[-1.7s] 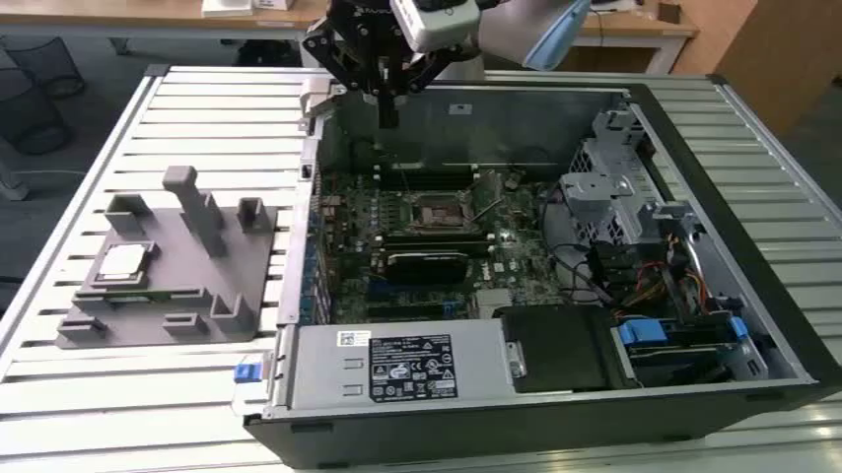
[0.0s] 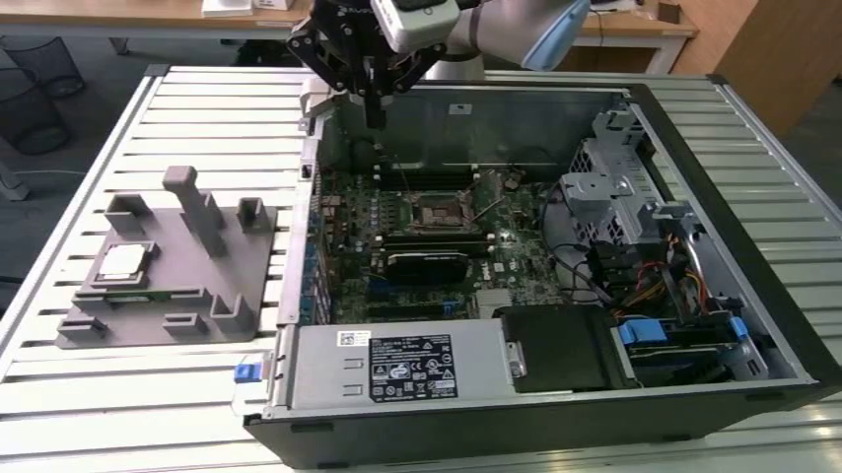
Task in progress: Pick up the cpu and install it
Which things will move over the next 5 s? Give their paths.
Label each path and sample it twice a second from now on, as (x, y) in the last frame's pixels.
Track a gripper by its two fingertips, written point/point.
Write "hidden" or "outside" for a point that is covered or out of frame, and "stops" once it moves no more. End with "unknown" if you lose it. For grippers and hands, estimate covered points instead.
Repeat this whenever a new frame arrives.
gripper: (378, 135)/(377, 134) (370, 135)/(370, 135) (362, 136)/(362, 136) (355, 137)/(354, 137) (348, 138)/(347, 138) (342, 138)/(341, 138) (336, 139)/(335, 139) (330, 140)/(330, 140) (322, 141)/(322, 141) (315, 142)/(314, 142) (309, 142)/(309, 142)

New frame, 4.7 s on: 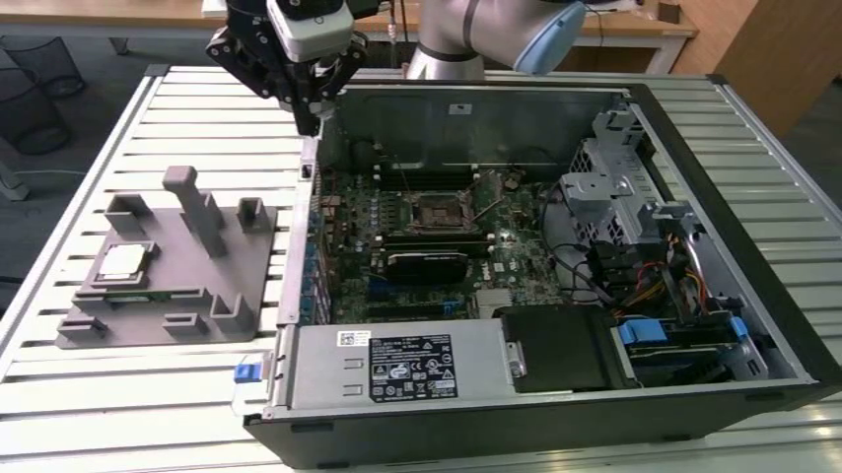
gripper: (312, 142)/(312, 142) (307, 142)/(307, 142) (301, 143)/(301, 143) (295, 143)/(294, 143) (288, 144)/(287, 144) (281, 144)/(280, 144) (275, 145)/(274, 145) (269, 145)/(269, 145) (264, 145)/(264, 145) (259, 146)/(259, 146) (255, 146)/(254, 146)

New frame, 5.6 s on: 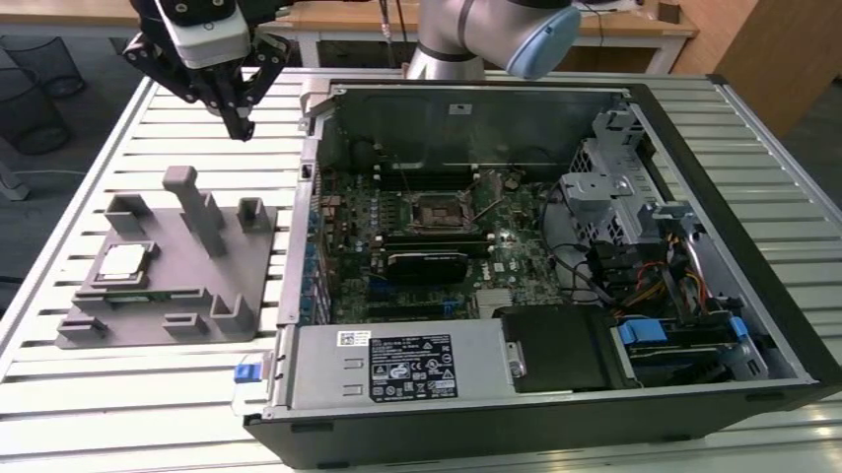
gripper: (247, 147)/(247, 147) (241, 147)/(240, 147) (235, 148)/(235, 148) (229, 148)/(229, 148) (221, 149)/(221, 149) (215, 149)/(214, 149) (209, 150)/(208, 150) (202, 151)/(202, 151) (196, 151)/(195, 151) (189, 152)/(188, 152) (182, 152)/(181, 152)

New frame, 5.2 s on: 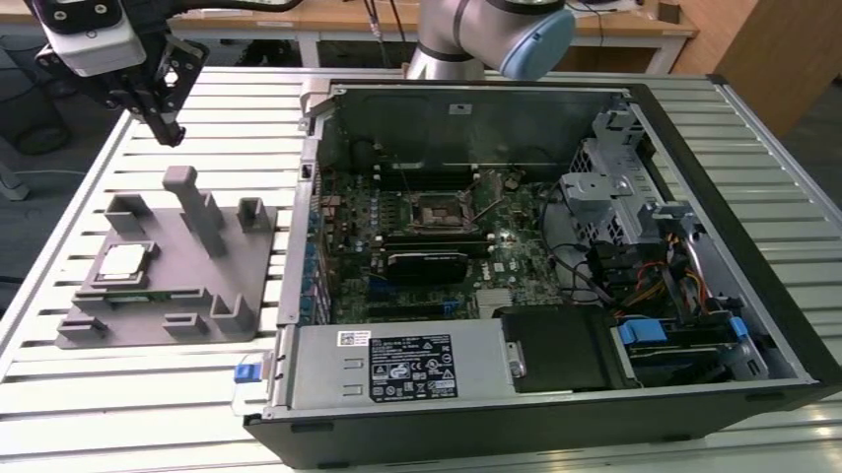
gripper: (179, 152)/(178, 152) (171, 153)/(171, 153) (164, 153)/(163, 153) (155, 154)/(154, 154) (144, 154)/(143, 154) (128, 155)/(128, 155) (113, 156)/(112, 156) (101, 157)/(100, 157) (88, 159)/(88, 159) (78, 160)/(77, 160) (67, 161)/(66, 161)

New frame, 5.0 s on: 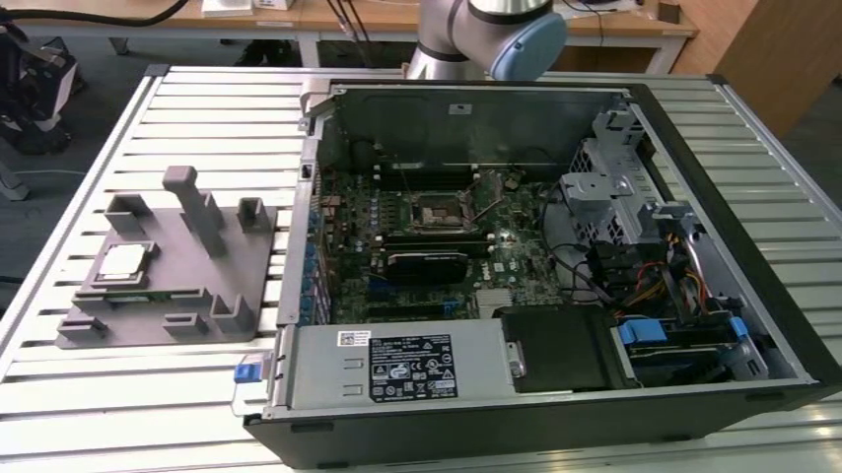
gripper: (67, 161)/(66, 161) (59, 161)/(58, 161) (52, 162)/(51, 162) (45, 163)/(44, 163) (40, 164)/(40, 164) (40, 167)/(40, 167) (45, 173)/(44, 173) (48, 177)/(47, 177) (50, 179)/(49, 179) (52, 182)/(51, 182) (54, 185)/(54, 185)

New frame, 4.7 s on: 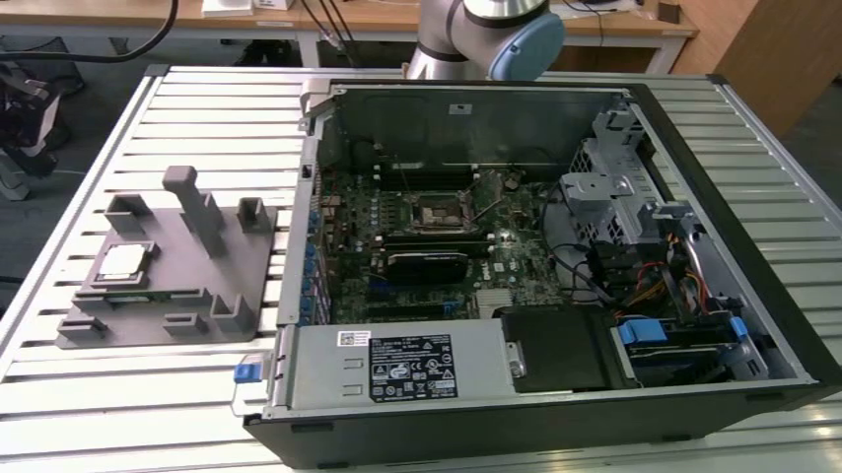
gripper: (53, 183)/(52, 183) (56, 187)/(55, 187) (59, 191)/(59, 191) (63, 195)/(62, 195) (69, 199)/(62, 199) (81, 204)/(57, 203) (91, 206)/(49, 206) (98, 208)/(45, 210) (99, 212)/(47, 215) (102, 216)/(49, 218) (104, 218)/(52, 221)

